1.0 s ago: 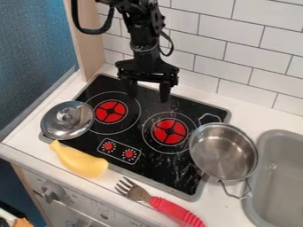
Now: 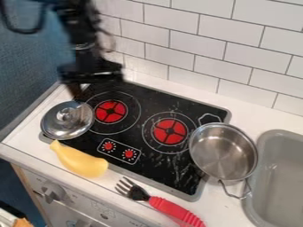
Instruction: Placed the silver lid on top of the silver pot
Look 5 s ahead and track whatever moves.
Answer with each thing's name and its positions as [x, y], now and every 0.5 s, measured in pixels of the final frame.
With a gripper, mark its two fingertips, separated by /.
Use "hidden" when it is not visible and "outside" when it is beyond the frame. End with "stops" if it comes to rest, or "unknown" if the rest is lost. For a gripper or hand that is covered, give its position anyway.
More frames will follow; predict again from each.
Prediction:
silver lid: [67, 120] [67, 120] [67, 120] [67, 120] [67, 120] [74, 117] [104, 113] [145, 119] [194, 132] [233, 143] [233, 145]
black robot gripper: [77, 100]/[110, 98] [47, 113]/[82, 109] [43, 117]/[78, 113] [52, 122]/[76, 119] [61, 121]/[72, 119] [68, 117]/[79, 116] [96, 113]/[109, 114] [137, 119]/[150, 121] [185, 131]/[198, 134] [223, 141]/[236, 145] [223, 144]/[236, 148]

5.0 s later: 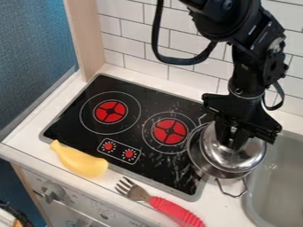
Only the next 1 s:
black robot gripper: [223, 144]/[236, 148] [201, 134]/[234, 148] [179, 114]/[216, 126]

